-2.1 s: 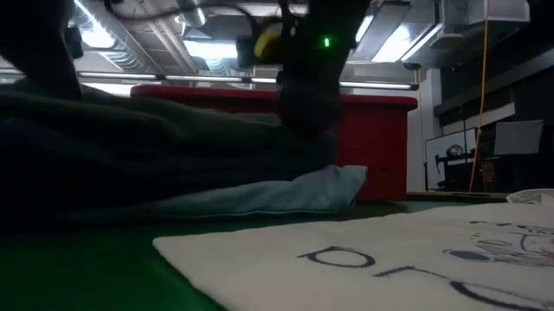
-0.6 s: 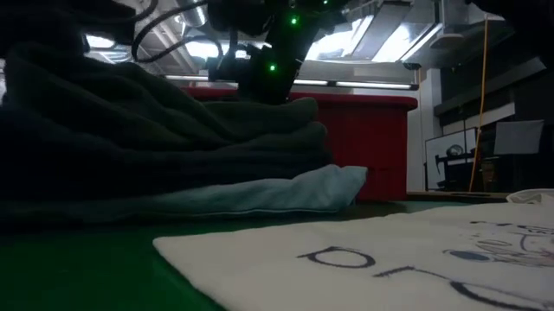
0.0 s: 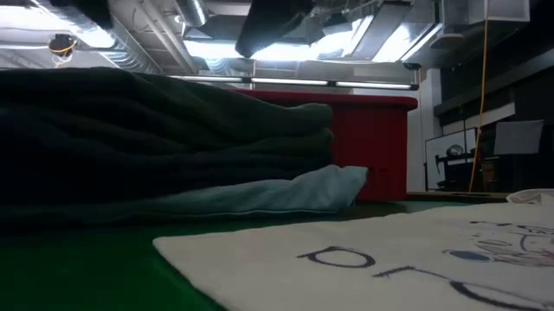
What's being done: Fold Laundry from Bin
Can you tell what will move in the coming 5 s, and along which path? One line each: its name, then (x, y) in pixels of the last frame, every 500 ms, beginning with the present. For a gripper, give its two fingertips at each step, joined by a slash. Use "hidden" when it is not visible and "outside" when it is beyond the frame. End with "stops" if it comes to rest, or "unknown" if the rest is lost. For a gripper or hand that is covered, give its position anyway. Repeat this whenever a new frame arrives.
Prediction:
left gripper: (104, 28)/(112, 28) (69, 59)/(80, 58) (17, 97)/(28, 95) (48, 45)/(56, 42) outside outside outside outside (235, 43)/(293, 35) (230, 63)/(282, 55) (222, 95)/(263, 90)
right gripper: (239, 55)/(248, 57) (278, 86)/(286, 88) (313, 145)/(324, 145) (310, 130)/(320, 131) (328, 74)/(340, 75) (339, 39)/(349, 39) (342, 34)/(353, 34) (367, 16)/(376, 13) outside outside outside

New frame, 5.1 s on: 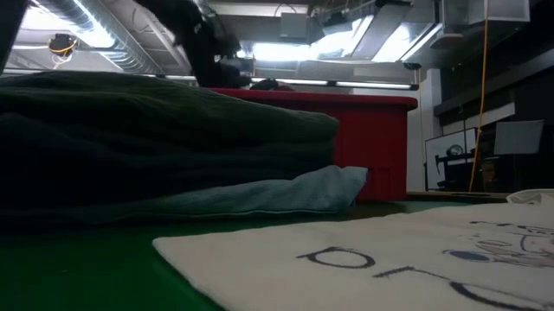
khaki shorts: hidden hidden hidden hidden hidden hidden (293, 111) (306, 79) (311, 66) (315, 53) (316, 47)
left gripper: (221, 102)/(260, 97) (228, 119)/(265, 113) (235, 136)/(271, 130) (244, 143)/(268, 138) (253, 143)/(260, 141) (269, 104)/(275, 102) (289, 56)/(295, 54) (306, 2)/(313, 0) outside outside outside

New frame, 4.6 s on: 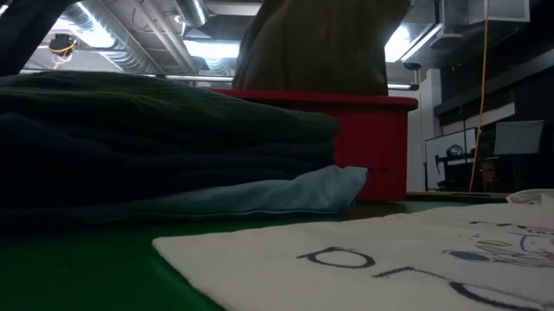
khaki shorts: (316, 50) (316, 46) (331, 40) (377, 36) (400, 33) (410, 34) (413, 35) (415, 36) stops
left gripper: outside outside outside outside outside (279, 13)/(317, 17) (309, 61)/(358, 77) (348, 65)/(417, 65) (329, 28)/(393, 22) outside (244, 50)/(294, 48)

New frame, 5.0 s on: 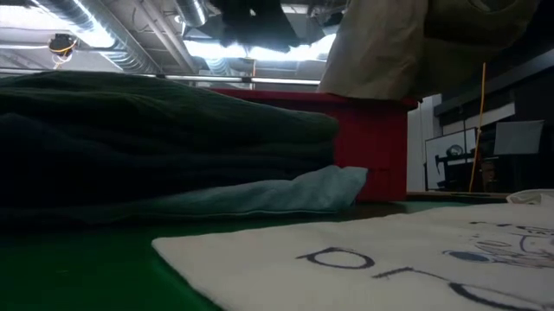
khaki shorts: (417, 39) (417, 39) (417, 39) (419, 39) (421, 39) (418, 36) (411, 31) (400, 26) stops
left gripper: (244, 50)/(294, 48) (320, 86)/(331, 71) (372, 73)/(383, 57) (382, 91)/(393, 78) (367, 103)/(385, 88) (365, 105)/(386, 89) (371, 103)/(391, 88) (385, 98)/(404, 83) (393, 89)/(406, 70) (387, 89)/(401, 76) (385, 77)/(400, 61)

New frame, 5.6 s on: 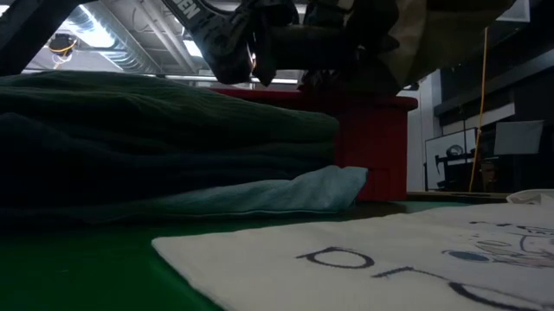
khaki shorts: (398, 24) (393, 24) (387, 24) (391, 32) (401, 44) (411, 56) (406, 73) (396, 96) (357, 123) (339, 123) (340, 136)
left gripper: (383, 62)/(399, 43) outside outside outside outside outside outside outside outside outside (180, 55)/(187, 53)
right gripper: outside outside outside outside outside outside outside outside outside (480, 17)/(487, 19) (473, 57)/(481, 59)

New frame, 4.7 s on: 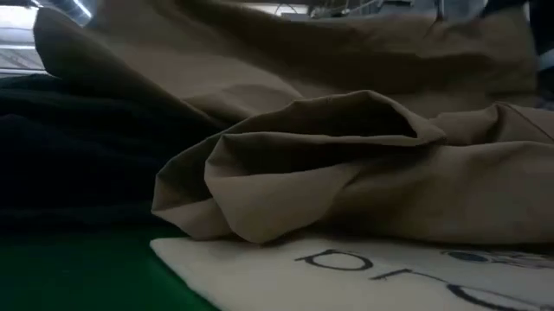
khaki shorts: (338, 128) (342, 142) (342, 143) (341, 148) (339, 152) stops
left gripper: outside (180, 55)/(187, 53) (187, 58)/(194, 55) (194, 63)/(200, 60) (199, 66)/(206, 63) stops
right gripper: (480, 17)/(487, 19) (469, 84)/(477, 86) (486, 94)/(494, 96) (512, 116)/(521, 117) (517, 143)/(531, 143) (488, 159)/(518, 161) (450, 157)/(487, 160) (431, 158)/(471, 162) (426, 163)/(465, 166) (421, 168)/(460, 170) (431, 172)/(462, 175)

